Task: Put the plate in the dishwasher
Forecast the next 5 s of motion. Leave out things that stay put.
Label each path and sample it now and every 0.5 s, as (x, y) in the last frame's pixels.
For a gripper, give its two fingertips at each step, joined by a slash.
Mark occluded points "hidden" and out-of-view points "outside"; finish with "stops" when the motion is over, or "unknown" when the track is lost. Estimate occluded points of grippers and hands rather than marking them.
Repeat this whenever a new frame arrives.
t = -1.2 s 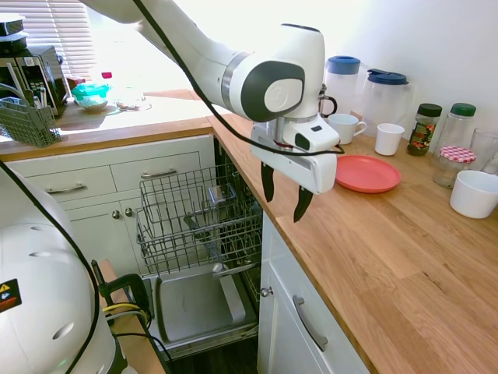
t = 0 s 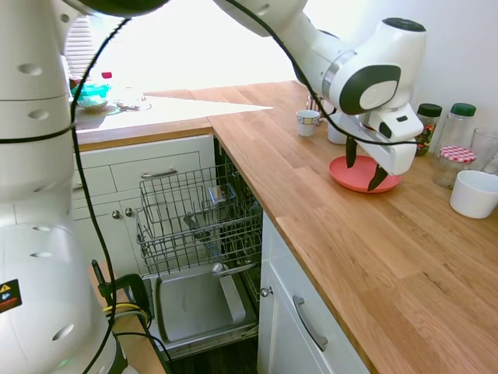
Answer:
red plate: (365, 174) (365, 174) (365, 174) (363, 172) (330, 151) (295, 128) (256, 130) (214, 156) (187, 180) (175, 195) (171, 201)
robot gripper: (349, 168)/(368, 191) (354, 174)/(368, 195) (358, 180)/(367, 198) (362, 185)/(365, 195) (338, 158)/(340, 164) (311, 128)/(314, 132) (273, 122)/(274, 124) (225, 136)/(223, 139) (193, 158)/(190, 160) (180, 176)/(176, 178) (174, 185)/(169, 187)

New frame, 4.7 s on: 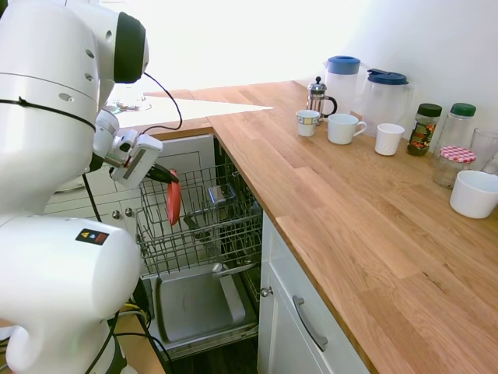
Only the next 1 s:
red plate: (174, 197) (169, 205) (170, 208)
robot gripper: (178, 181)/(174, 183) (171, 190)/(164, 191) (165, 181)/(155, 186)

